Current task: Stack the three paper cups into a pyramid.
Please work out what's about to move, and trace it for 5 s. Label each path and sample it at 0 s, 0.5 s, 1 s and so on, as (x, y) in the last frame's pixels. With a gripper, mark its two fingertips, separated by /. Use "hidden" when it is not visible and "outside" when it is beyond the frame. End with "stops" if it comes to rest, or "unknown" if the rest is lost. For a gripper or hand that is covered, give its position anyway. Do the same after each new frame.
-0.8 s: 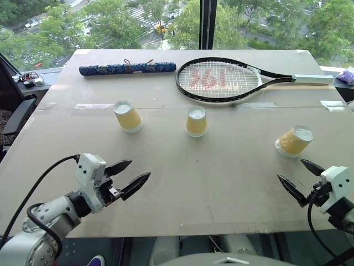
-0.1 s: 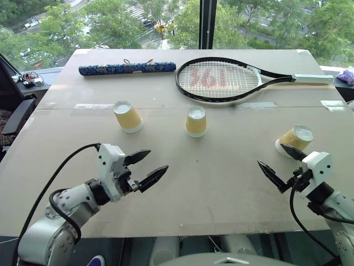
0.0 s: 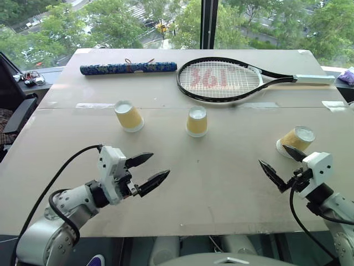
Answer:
yellow paper cup: (197, 121) (193, 121) (193, 121) (192, 121) (194, 121) (194, 121) (194, 121) (195, 121) (199, 121) (200, 120) (204, 123)
yellow paper cup: (295, 142) (290, 139) (290, 139) (281, 138) (252, 129) (229, 127) (226, 128) (227, 129) (230, 130) stops
left gripper: (154, 153)/(170, 170) (170, 156)/(184, 179) (169, 161)/(182, 185) (167, 164)/(180, 189) (154, 168)/(171, 192) (146, 175)/(164, 198) (145, 173)/(162, 200) (147, 156)/(165, 176) (166, 121)/(181, 135) (191, 115)/(203, 130) (198, 119)/(207, 132)
right gripper: (258, 160)/(283, 145) (283, 151)/(313, 145) (280, 140)/(308, 137) (273, 135)/(294, 132) (246, 128)/(262, 122) (223, 127)/(238, 119) (220, 127)/(234, 119) (222, 130)/(240, 116) (236, 150)/(252, 127) (248, 159)/(269, 136) (249, 163)/(272, 141)

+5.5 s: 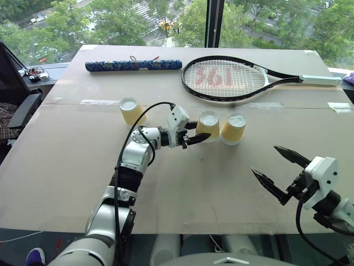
yellow paper cup: (134, 113) (131, 114) (136, 113) (141, 113) (141, 113) (153, 108) (195, 107) (237, 107) (233, 108) (231, 108) (230, 108)
left gripper: (206, 124)/(211, 134) (195, 122)/(205, 135) (138, 124)/(157, 132) (111, 119)/(132, 123) (125, 111)/(142, 115) (147, 104)/(160, 108) (191, 101)/(203, 108) (236, 99)/(245, 109) (233, 100)/(242, 111) (230, 99)/(239, 110) (228, 96)/(241, 112)
right gripper: (251, 168)/(274, 146) (250, 168)/(272, 146) (239, 170)/(255, 142) (234, 173)/(246, 140) (236, 170)/(250, 137) (239, 165)/(255, 133) (243, 167)/(264, 138) (247, 168)/(272, 142) (264, 170)/(289, 146) (284, 170)/(310, 146) (283, 171)/(307, 148)

